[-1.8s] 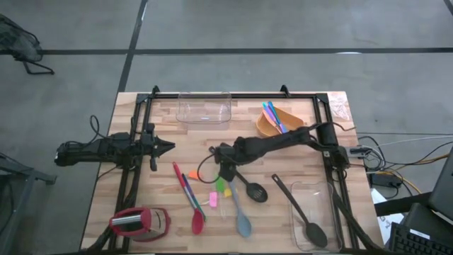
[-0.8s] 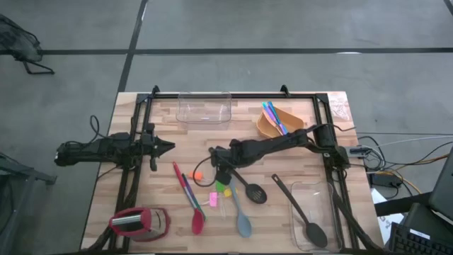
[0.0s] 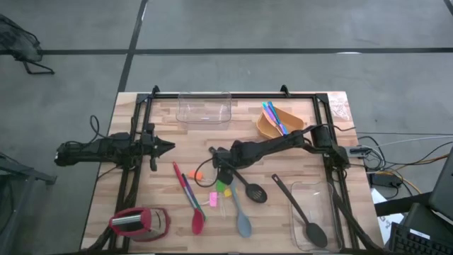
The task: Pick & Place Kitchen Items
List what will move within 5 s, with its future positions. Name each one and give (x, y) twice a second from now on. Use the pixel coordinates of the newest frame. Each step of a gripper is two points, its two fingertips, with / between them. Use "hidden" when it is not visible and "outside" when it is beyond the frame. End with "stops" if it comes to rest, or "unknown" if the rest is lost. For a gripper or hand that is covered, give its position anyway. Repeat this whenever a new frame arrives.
black slotted spoon: (241, 178) (245, 171) (241, 169) (234, 165) (249, 172) (276, 191) (291, 206) (301, 210) stops
robot's right gripper: (224, 167)/(227, 160) (225, 164)/(227, 161) (220, 162)/(221, 159) (213, 156)/(214, 152) (232, 158)/(235, 154) (256, 178)/(259, 174) (275, 193)/(278, 189) (288, 197)/(292, 194) (291, 197)/(296, 193) (291, 196)/(297, 192) (271, 190)/(275, 186)

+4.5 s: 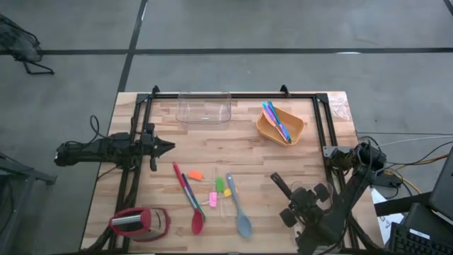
blue-grey spoon: (239, 210) (239, 210) (239, 210) (239, 210) (239, 210) (239, 210) (239, 210) (239, 210) (241, 208) (243, 205) (242, 200)
robot's right gripper: (291, 196)/(297, 192) (271, 190)/(275, 186) (238, 193)/(242, 186) (225, 198)/(229, 188) (226, 196)/(230, 189) (229, 200)/(234, 193) (233, 199)/(238, 192) (233, 204)/(237, 197) (234, 205)/(239, 199) (236, 202)/(237, 201) (233, 197)/(235, 195)

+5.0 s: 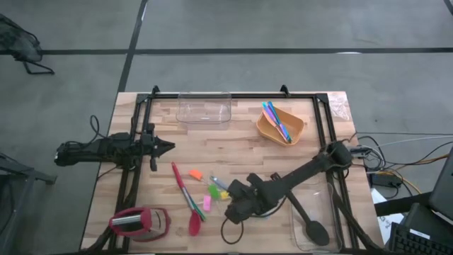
blue-grey spoon: (242, 200) (273, 201) (297, 205) (307, 211) stops
robot's right gripper: (233, 197)/(235, 195) (262, 192)/(264, 190) (287, 197)/(289, 195) (301, 202)/(304, 201) (303, 204)/(306, 202) (303, 205)/(305, 203) (288, 199)/(290, 197) (240, 211)/(242, 207) (216, 224)/(215, 217) (202, 231)/(198, 222) (200, 229)/(196, 222)

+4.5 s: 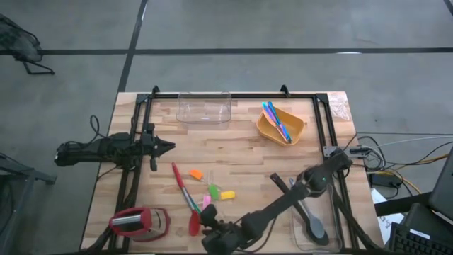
red spoon: (188, 202) (188, 201) (188, 199) (192, 197) (211, 191) (242, 194) (266, 216) (264, 216) (251, 196) (239, 176) (237, 169)
robot's left gripper: (174, 144)/(174, 146) (174, 144)/(174, 146) (174, 144)/(174, 146) (174, 144)/(174, 146) (174, 144)/(174, 146) (174, 144)/(174, 146) (174, 144)/(174, 146) (174, 144)/(174, 146) (173, 141)/(174, 143) (174, 137)/(174, 138) (195, 137)/(194, 144)
robot's right gripper: (202, 231)/(198, 222) (200, 229)/(196, 222) (199, 230)/(197, 227) (201, 225)/(201, 225) (216, 223)/(216, 222) (252, 224)/(252, 224) (279, 252)/(279, 252) (284, 254)/(284, 254) (255, 220)/(255, 220) (249, 207)/(249, 207) (246, 197)/(246, 197)

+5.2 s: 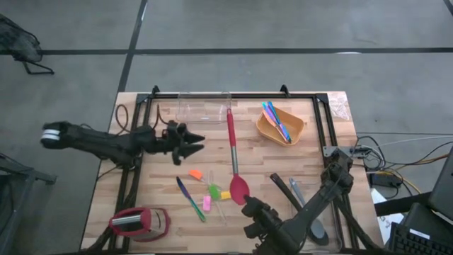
red spoon: (236, 166) (235, 165) (234, 164) (233, 164) (234, 164) (234, 164) (233, 164) (233, 163) (232, 157) (233, 157) (239, 170)
robot's left gripper: (204, 136)/(203, 143) (225, 131)/(225, 139) (228, 125)/(230, 132) (229, 125)/(231, 131) (230, 127)/(231, 129) (230, 127)/(231, 131) (230, 125)/(231, 131) (230, 126)/(231, 128) (230, 126)/(231, 128) (230, 128)/(231, 130) (238, 145)/(239, 147)
robot's right gripper: (246, 195)/(245, 195) (245, 193)/(244, 192) (244, 193)/(244, 193) (244, 193)/(243, 192) (244, 193)/(244, 193) (243, 194)/(243, 194) (243, 194)/(243, 194) (243, 194)/(243, 194) (244, 195)/(243, 194) (251, 204)/(250, 199) (266, 194)/(268, 188)

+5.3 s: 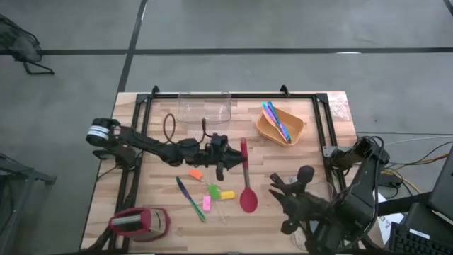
red spoon: (247, 181) (259, 186) (271, 191) (288, 190) (302, 198) (304, 205) (301, 207) (298, 208) stops
robot's left gripper: (246, 153)/(246, 156) (261, 162)/(261, 165) (270, 168)/(270, 171) (280, 159)/(280, 162) (300, 171)/(300, 174) (303, 178)/(305, 185) (292, 181)/(295, 192) (285, 167)/(287, 179) (271, 158)/(273, 171) (247, 163)/(249, 176) (221, 172)/(221, 185)
robot's right gripper: (270, 188)/(272, 184) (270, 189)/(272, 184) (273, 185)/(273, 183) (281, 179)/(281, 177) (282, 180)/(282, 178) (282, 181)/(282, 180) (282, 182)/(282, 179) (282, 181)/(282, 179) (282, 181)/(282, 180) (277, 182)/(277, 182) (255, 185)/(255, 184)

